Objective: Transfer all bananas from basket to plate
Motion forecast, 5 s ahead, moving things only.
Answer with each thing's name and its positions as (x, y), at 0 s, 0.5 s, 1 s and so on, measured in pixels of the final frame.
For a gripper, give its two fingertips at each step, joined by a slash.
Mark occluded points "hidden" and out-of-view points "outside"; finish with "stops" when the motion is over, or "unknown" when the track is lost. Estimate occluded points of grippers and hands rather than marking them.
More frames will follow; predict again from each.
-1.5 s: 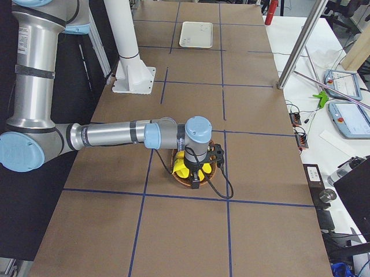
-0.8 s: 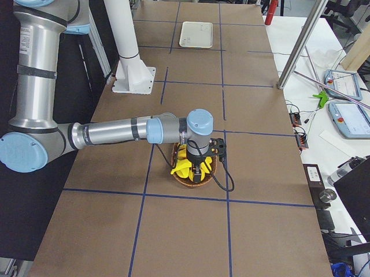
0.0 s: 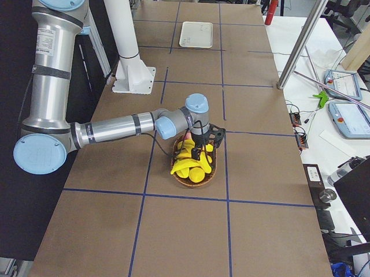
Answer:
yellow banana: (193, 148) (193, 148) (193, 148) (193, 147) (194, 145) (201, 136) (209, 128) (211, 119) (212, 108) (214, 90) (213, 76)
robot's left gripper: outside outside outside outside outside outside outside outside (217, 4)/(216, 7) (215, 13)/(217, 14) (209, 27)/(216, 27)
robot's right gripper: (206, 145)/(199, 159) (200, 150)/(193, 162) (199, 148)/(191, 159) (197, 148)/(190, 157) (197, 145)/(193, 151) (199, 134)/(197, 140) (203, 124)/(203, 130) (206, 108)/(207, 114) (206, 101)/(208, 107) (207, 86)/(208, 92) (207, 69)/(207, 75)

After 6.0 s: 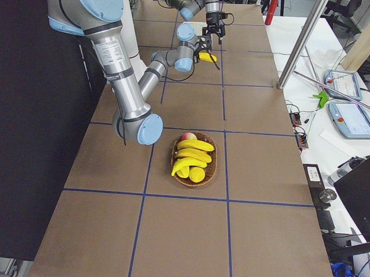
yellow banana: (206, 57) (205, 54) (204, 52) (203, 51) (203, 50) (204, 46) (204, 38) (204, 28) (201, 24) stops
robot's left gripper: (208, 46)/(219, 46) (203, 52)/(214, 52) (201, 55)/(212, 55) (204, 56)/(212, 55) (206, 56)/(210, 56) (207, 54)/(211, 54) (210, 42)/(213, 43) (208, 32)/(210, 33) (204, 27)/(206, 28) (204, 23)/(205, 25) (204, 15)/(208, 18)
robot's right gripper: (198, 53)/(198, 58) (197, 49)/(197, 55) (196, 47)/(197, 53) (196, 47)/(197, 53) (196, 47)/(196, 53) (198, 45)/(199, 60) (204, 68)/(203, 81) (203, 87)/(206, 100) (204, 105)/(209, 117) (204, 106)/(209, 119) (202, 111)/(206, 124)

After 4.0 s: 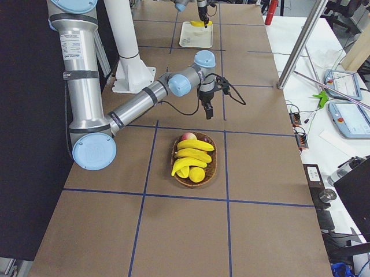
yellow banana: (188, 164) (188, 164) (188, 164) (188, 164) (188, 164) (188, 164) (188, 164) (189, 164) (195, 158) (207, 144) (220, 131)
robot's left gripper: (204, 27)/(206, 28) (203, 22)/(205, 24) (204, 15)/(208, 18) (207, 12)/(211, 14) (207, 12)/(211, 14) (207, 12)/(211, 14) (207, 12)/(210, 14) (207, 12)/(210, 14) (207, 12)/(211, 14) (207, 12)/(211, 14) (210, 11)/(213, 12)
robot's right gripper: (204, 105)/(209, 118) (204, 106)/(209, 119) (201, 112)/(205, 126) (191, 131)/(195, 145) (180, 146)/(184, 159) (175, 158)/(183, 169) (177, 159)/(184, 167) (177, 164)/(183, 170) (182, 166)/(186, 170) (194, 160)/(198, 165) (204, 132)/(208, 138)

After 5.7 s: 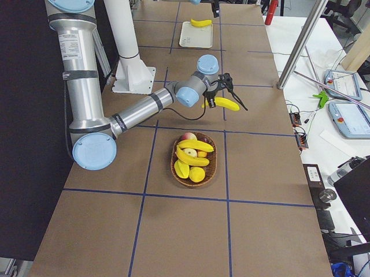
yellow banana: (223, 103) (215, 73) (206, 58) (203, 54) (202, 52) (203, 50) (207, 46) (209, 41) (209, 33) (202, 27) (201, 26)
robot's left gripper: (216, 22)/(219, 21) (214, 31)/(220, 28) (207, 44)/(213, 41) (201, 52)/(208, 50) (200, 57)/(204, 56) (201, 57)/(203, 57) (204, 55)/(207, 55) (212, 48)/(215, 47) (211, 38)/(213, 39) (204, 30)/(205, 31) (203, 27)/(205, 29)
robot's right gripper: (209, 91)/(211, 97) (203, 68)/(204, 74) (194, 54)/(195, 60) (190, 49)/(191, 55) (189, 47)/(190, 53) (189, 47)/(190, 54) (188, 44)/(190, 58) (196, 57)/(197, 71) (202, 80)/(205, 92) (202, 92)/(206, 103) (202, 93)/(206, 104)

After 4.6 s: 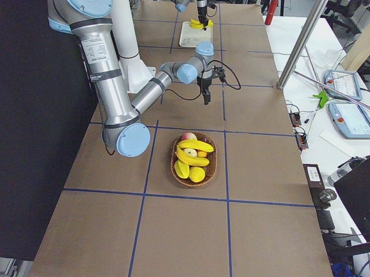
yellow banana: (191, 159) (191, 159) (191, 159) (191, 159) (191, 159) (191, 159) (191, 159) (191, 159) (193, 159) (200, 156) (210, 145)
robot's left gripper: (203, 29)/(205, 31) (203, 26)/(205, 28) (206, 18)/(209, 22) (210, 16)/(213, 18) stops
robot's right gripper: (202, 93)/(206, 104) (202, 93)/(206, 104) (203, 97)/(207, 109) (196, 121)/(202, 133) (189, 136)/(189, 150) (190, 146)/(185, 160) (187, 153)/(182, 165) (184, 154)/(181, 163) (183, 155)/(181, 162) (189, 158)/(188, 166) (202, 145)/(203, 153)

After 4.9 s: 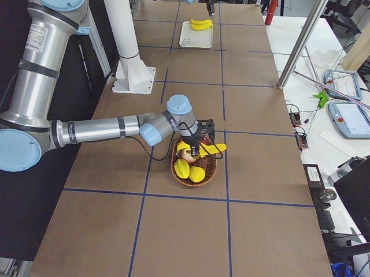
yellow banana: (210, 151) (212, 129) (215, 107) (216, 87) (211, 72) (208, 62) (207, 57) (206, 55) (206, 55) (207, 51) (209, 45)
robot's left gripper: (210, 17)/(213, 19) (212, 20)/(213, 21) (215, 24)/(217, 24) (214, 31)/(219, 30) (213, 37)/(221, 35) (210, 47)/(220, 46) (206, 54)/(216, 52) (206, 57)/(215, 56) (210, 58)/(213, 57) (211, 57)/(215, 56) (213, 49)/(216, 49)
robot's right gripper: (198, 151)/(198, 159) (210, 128)/(212, 135) (211, 103)/(212, 110) (209, 83)/(211, 89) (204, 72)/(206, 77) (200, 61)/(202, 66) (199, 56)/(200, 61) (198, 56)/(199, 61) (198, 56)/(199, 61) (197, 52)/(199, 63) (202, 59)/(202, 70)

